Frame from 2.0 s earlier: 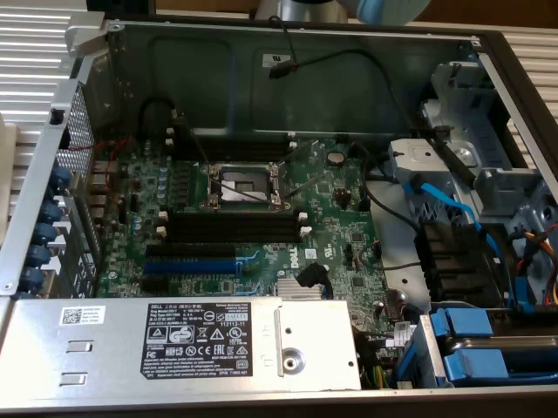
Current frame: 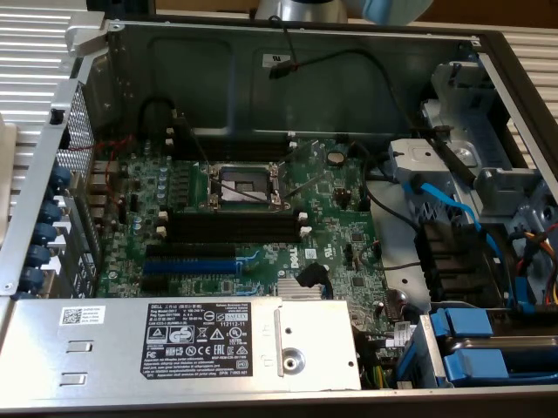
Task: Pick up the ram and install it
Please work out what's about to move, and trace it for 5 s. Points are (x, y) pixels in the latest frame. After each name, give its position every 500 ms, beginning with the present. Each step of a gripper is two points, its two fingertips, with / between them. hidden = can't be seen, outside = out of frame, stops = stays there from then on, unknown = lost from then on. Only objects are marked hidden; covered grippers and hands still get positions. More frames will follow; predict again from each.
green RAM stick: hidden hidden (2, 48) (10, 38) (23, 38) (33, 40) (43, 41) (59, 38) (76, 35) (94, 32) (114, 29)
gripper: outside outside outside outside outside outside outside (22, 34)/(22, 36) (40, 27)/(40, 29) (69, 22)/(69, 24) (94, 18)/(94, 20)

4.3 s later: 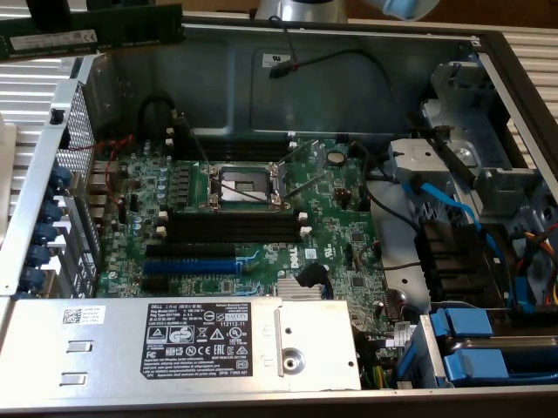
green RAM stick: (85, 33) (106, 30) (126, 27) (147, 24) (167, 21) (172, 19) (176, 16) (180, 14) (183, 12) (186, 11) (188, 10)
gripper: (58, 24)/(58, 26) (84, 20)/(84, 22) (113, 16)/(113, 18) (138, 14)/(138, 17) (149, 12)/(150, 14) (155, 8)/(156, 10) (161, 4)/(161, 6) (164, 2)/(164, 4) (165, 2)/(165, 4) stops

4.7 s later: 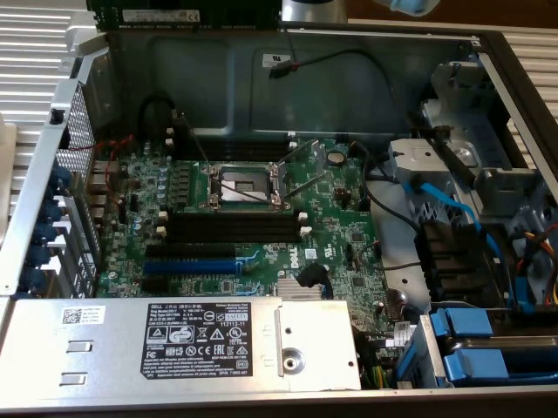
green RAM stick: (187, 10) (189, 10) (191, 12) (194, 14) (207, 17) (216, 28) (224, 44) (230, 58) (231, 60) (231, 63) (231, 67)
gripper: (167, 2)/(167, 4) (169, 2)/(169, 4) (170, 2)/(170, 5) (173, 5)/(172, 7) (189, 5)/(188, 7) (201, 12)/(200, 14) (205, 33)/(205, 35) (214, 48)/(214, 50) (214, 55)/(214, 57) stops

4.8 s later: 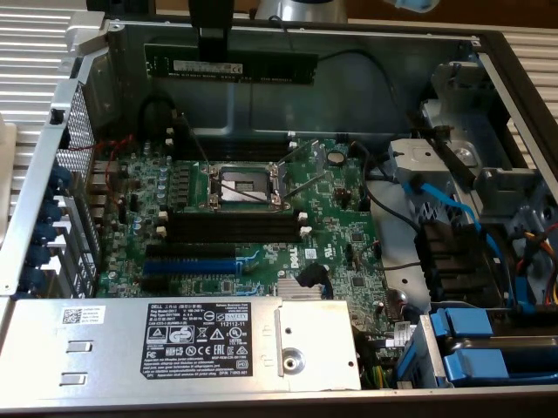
green RAM stick: (231, 64) (231, 71) (231, 77) (231, 83) (231, 91) (231, 99) (230, 108) (230, 117) (230, 127) (231, 138) (235, 142)
gripper: (214, 56)/(214, 58) (214, 56)/(214, 58) (215, 60)/(215, 62) (215, 70)/(215, 72) (215, 82)/(215, 84) (215, 89)/(215, 91) (215, 96)/(215, 98) (215, 107)/(215, 109) (216, 116)/(215, 119) (216, 128)/(216, 130) (219, 134)/(219, 136)

